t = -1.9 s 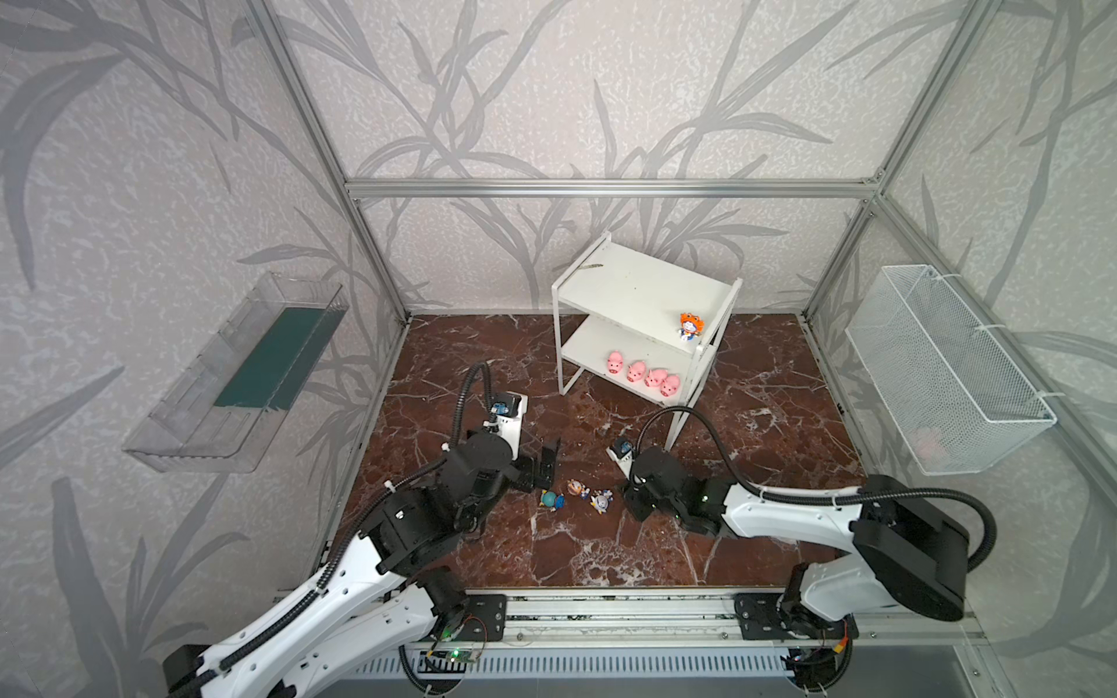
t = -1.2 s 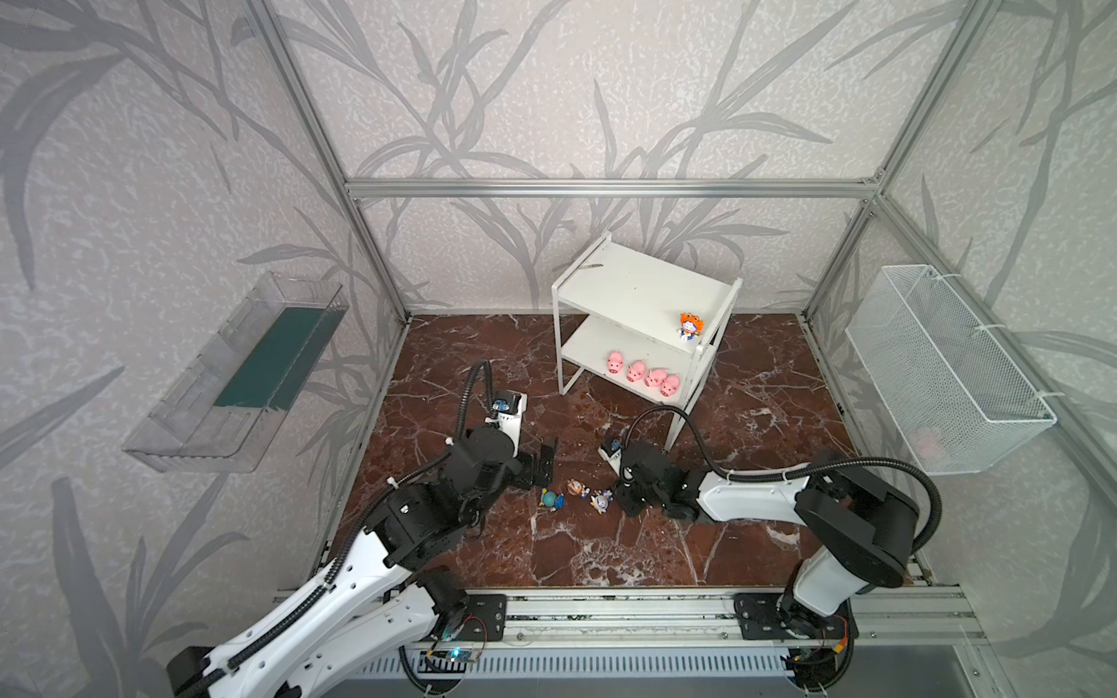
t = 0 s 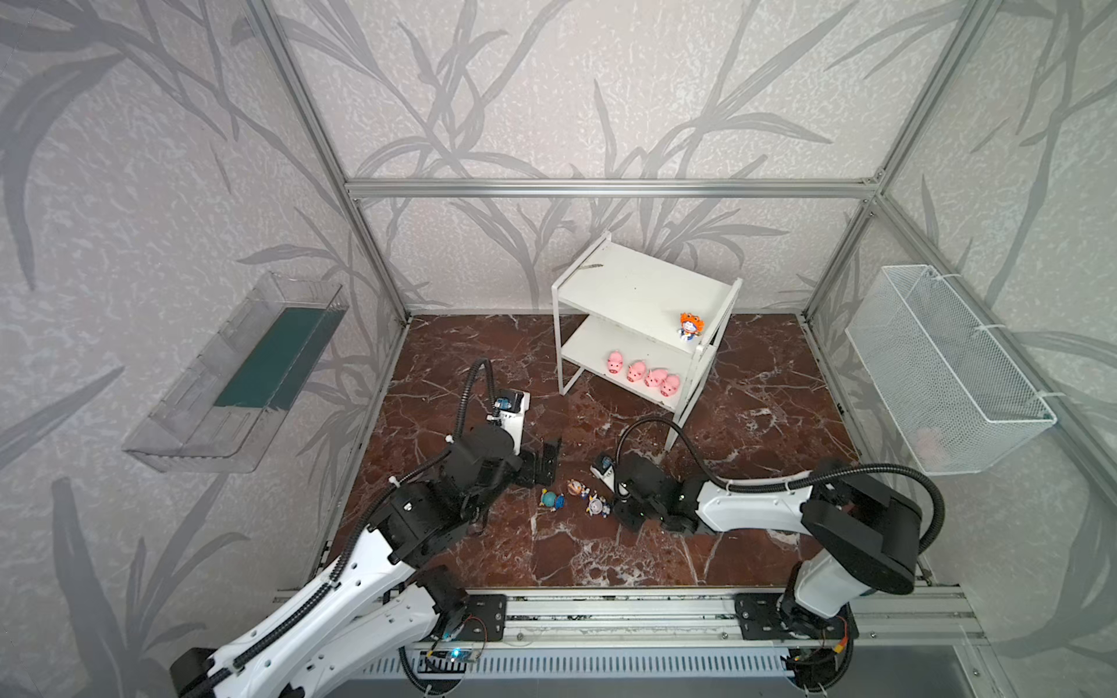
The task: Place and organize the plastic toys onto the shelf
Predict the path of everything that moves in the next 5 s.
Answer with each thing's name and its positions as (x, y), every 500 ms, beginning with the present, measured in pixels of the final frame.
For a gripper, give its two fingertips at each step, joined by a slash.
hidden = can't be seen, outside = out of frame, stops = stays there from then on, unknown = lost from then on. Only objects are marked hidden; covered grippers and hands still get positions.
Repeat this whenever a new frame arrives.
small white figurine with yellow top: (597, 504) (597, 508) (595, 506) (593, 506) (599, 499) (616, 469) (624, 456) (624, 454) hidden hidden hidden
left gripper: (560, 438)/(553, 480) (565, 438)/(557, 480) (565, 438)/(555, 480) (562, 438)/(552, 482) (581, 455)/(569, 492) (606, 458)/(596, 492) (621, 454)/(613, 485) (629, 446)/(623, 474) (629, 443)/(625, 468) (626, 442)/(623, 465) (627, 435)/(624, 456)
right gripper: (613, 517)/(611, 497) (621, 523)/(621, 504) (595, 522)/(602, 501) (593, 517)/(599, 499) (600, 508)/(607, 497) (615, 479)/(624, 470) (623, 467)/(631, 457) (625, 466)/(631, 455) (627, 466)/(632, 454) (627, 467)/(633, 454) (631, 476)/(643, 456)

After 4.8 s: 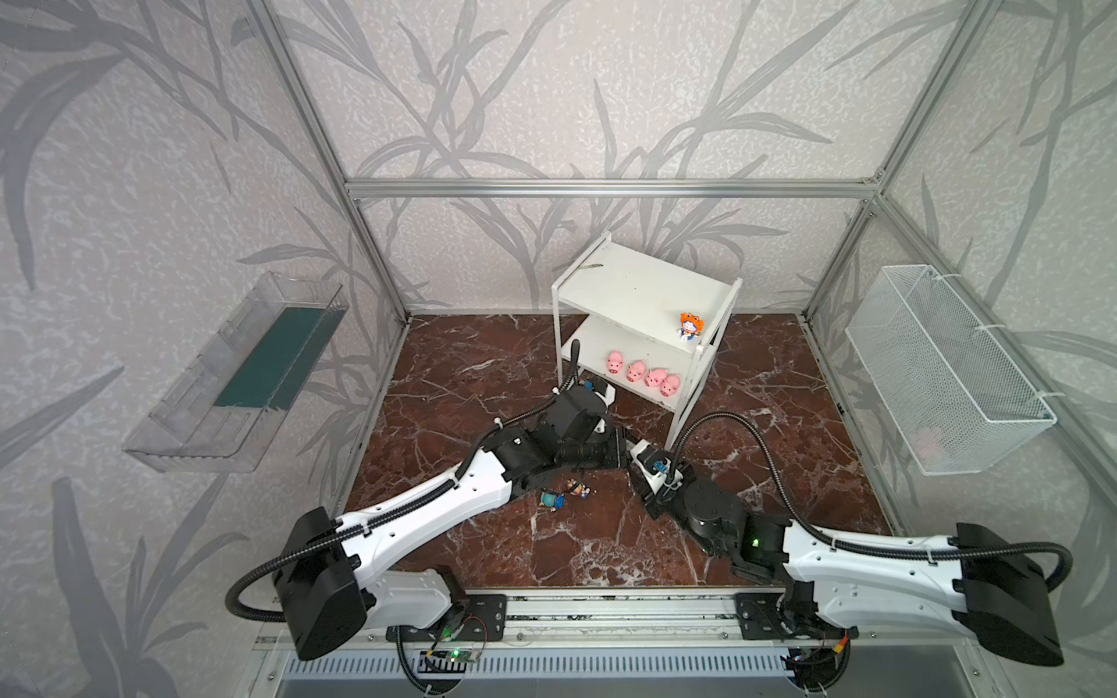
small white figurine with yellow top: hidden hidden hidden (628, 418) (623, 443) (620, 450) (620, 454) (623, 453) (624, 445) (625, 440) (627, 436)
left gripper: (625, 441)/(623, 464) (630, 425)/(626, 444) (634, 409)/(630, 424) (637, 416)/(632, 427) (636, 443)/(630, 454) (632, 450)/(627, 461) (631, 452)/(625, 465) (634, 450)/(627, 464) (636, 441)/(628, 457) (637, 435)/(628, 452) (639, 431)/(630, 447)
right gripper: (627, 471)/(635, 454) (638, 483)/(655, 460) (649, 494)/(674, 467) (645, 493)/(672, 466) (626, 480)/(648, 455) (623, 475)/(641, 451) (625, 469)/(635, 451) (625, 466)/(635, 450) (624, 461)/(635, 444) stops

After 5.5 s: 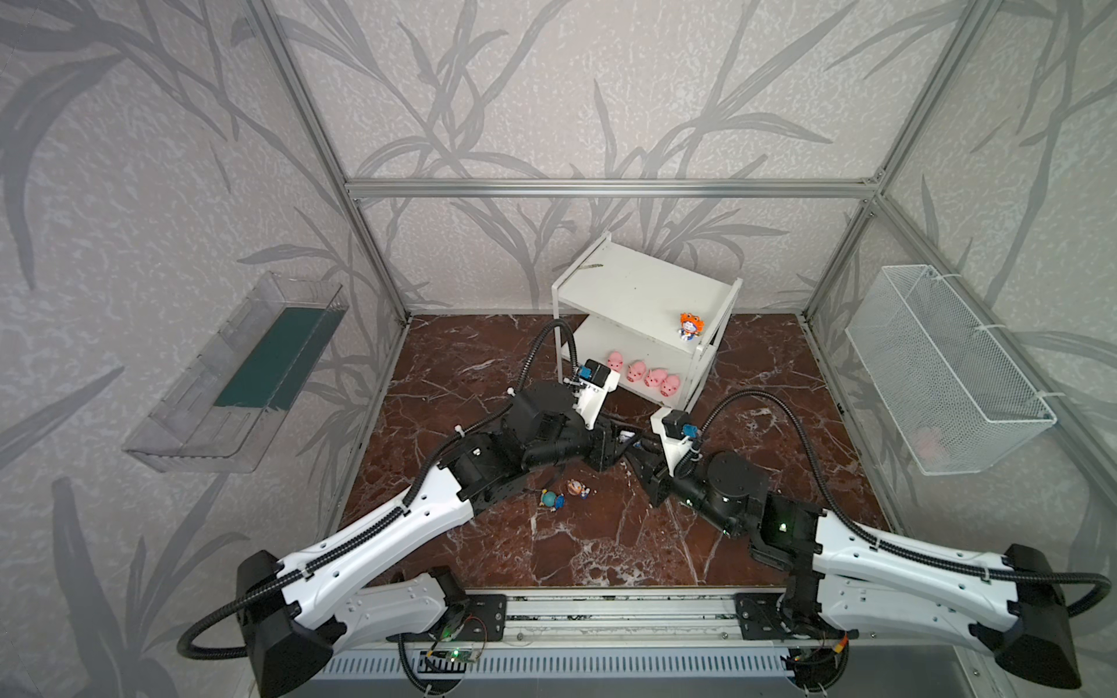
small white figurine with yellow top: (625, 435) (636, 429) (654, 506) hidden hidden hidden hidden hidden (679, 483) (643, 482) (635, 481)
left gripper: (639, 431)/(630, 445) (648, 399)/(641, 410) (649, 388)/(644, 396) (620, 447)/(615, 456) (622, 457)/(617, 464) (625, 455)/(620, 462) (625, 455)/(620, 462) (628, 455)/(622, 462) (630, 464)/(627, 475) (638, 476)/(635, 491) (643, 480)/(638, 492)
right gripper: (623, 452)/(639, 436) (634, 469)/(666, 444) (678, 486)/(705, 467) (693, 513)/(704, 496) (716, 523)/(721, 504) (716, 528)/(719, 509) (709, 527)/(713, 507) (697, 517)/(704, 504) (671, 493)/(683, 486) (641, 495)/(651, 483) (637, 496)/(647, 481)

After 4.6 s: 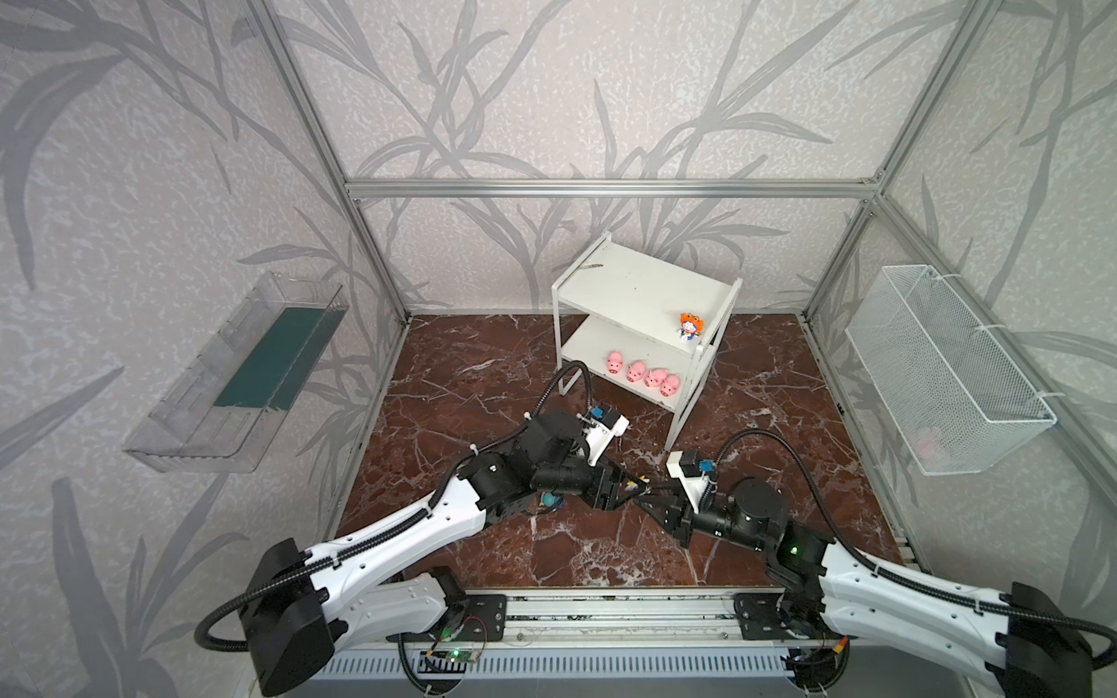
small white figurine with yellow top: (635, 483) (635, 480) (635, 448) (642, 398) (657, 339) (665, 324) stops
left gripper: (640, 478)/(637, 494) (644, 480)/(639, 492) (642, 448)/(637, 459) (647, 399)/(642, 409) (661, 341)/(659, 351) (667, 326)/(668, 334) (668, 321)/(670, 329) (670, 319)/(672, 328) stops
right gripper: (635, 497)/(644, 483) (637, 496)/(648, 480) (644, 502)/(660, 473) (657, 499)/(681, 468) (679, 483)/(709, 465) (698, 479)/(728, 465) stops

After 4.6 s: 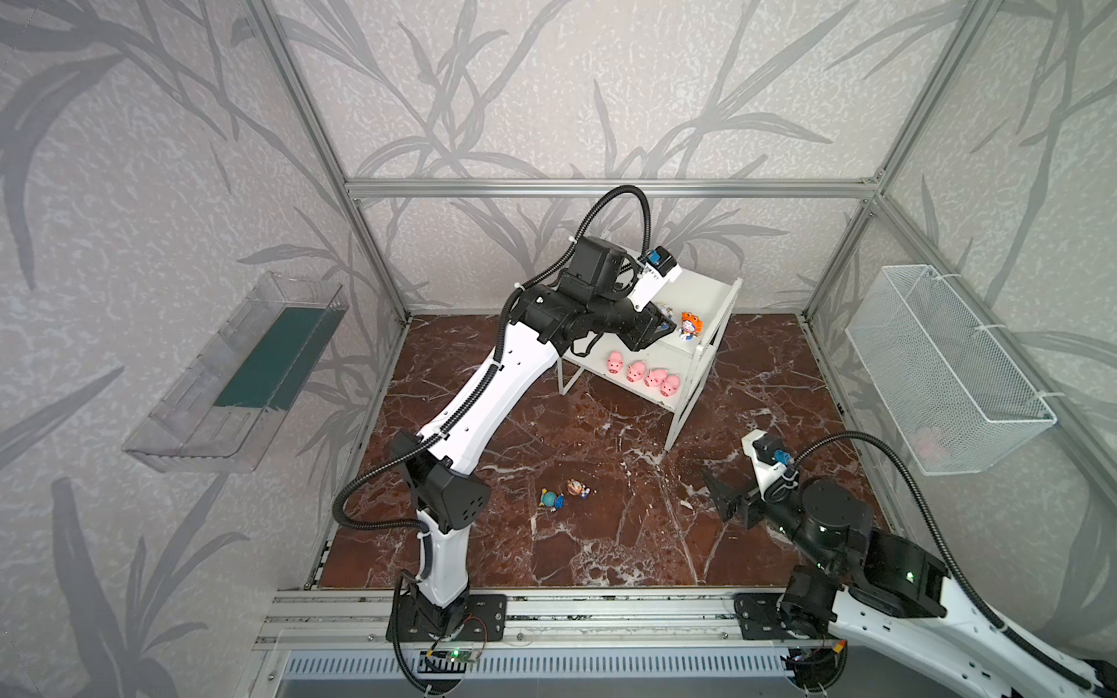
small white figurine with yellow top: (667, 318) (667, 316) (667, 315) (667, 314) (667, 314) (667, 313) (657, 325) (634, 356) (610, 387) (603, 403) (607, 408)
left gripper: (668, 314)/(674, 328) (666, 311)/(671, 324) (664, 308)/(668, 321) (662, 308)/(666, 321) (660, 308)/(664, 322) (658, 306)/(661, 320) (647, 319)/(650, 332) (623, 352)/(626, 365) (599, 386)/(601, 397) (593, 402)/(595, 415) (597, 407)/(600, 422)
right gripper: (705, 476)/(737, 466) (705, 476)/(737, 466) (705, 476)/(737, 466) (704, 476)/(735, 466) (703, 476)/(735, 466) (703, 476)/(735, 466) (691, 468)/(721, 454) (659, 448)/(688, 426) (627, 429)/(654, 397) (610, 418)/(632, 390) (604, 414)/(618, 398)

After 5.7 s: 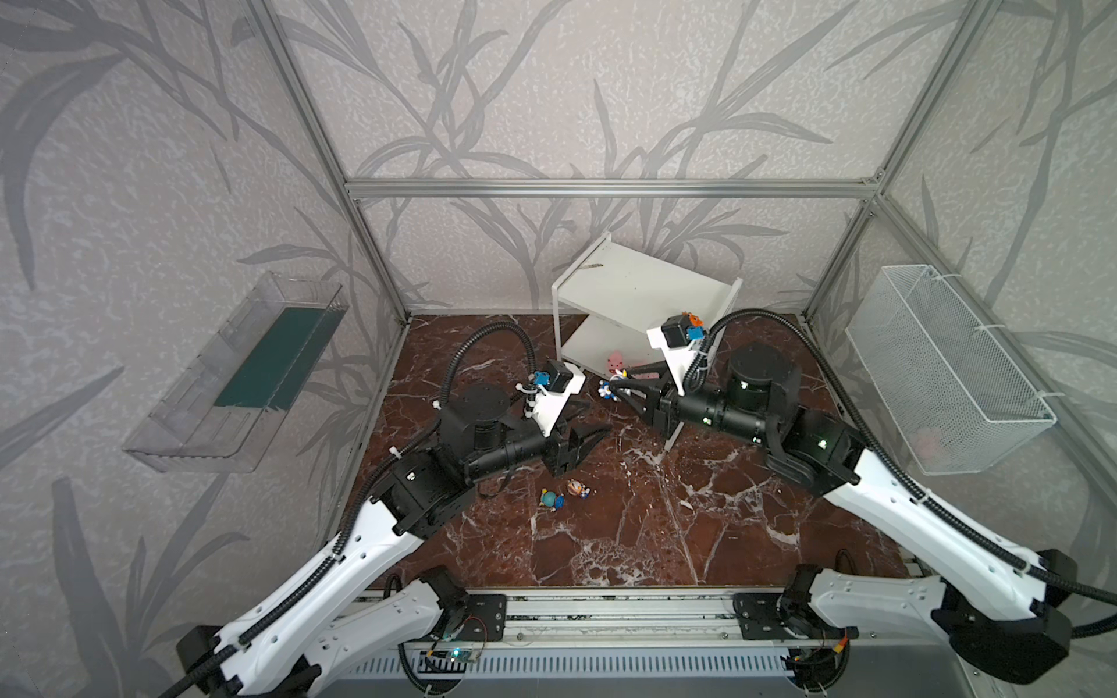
small white figurine with yellow top: (611, 384) (632, 400) (629, 431) (626, 443) (622, 439) (616, 434) hidden hidden hidden hidden (654, 293)
left gripper: (590, 405)/(611, 428) (595, 403)/(620, 436) (622, 432)/(635, 461) (624, 453)/(636, 467) (622, 447)/(635, 463) (618, 429)/(634, 457) (612, 425)/(630, 459) (605, 424)/(625, 464) stops
right gripper: (607, 389)/(614, 379) (623, 400)/(628, 389) (624, 437)/(632, 426) (622, 453)/(630, 442) (617, 448)/(625, 436) (609, 440)/(618, 426) (617, 393)/(626, 380) (630, 337)/(639, 324) (636, 312)/(645, 300) stops

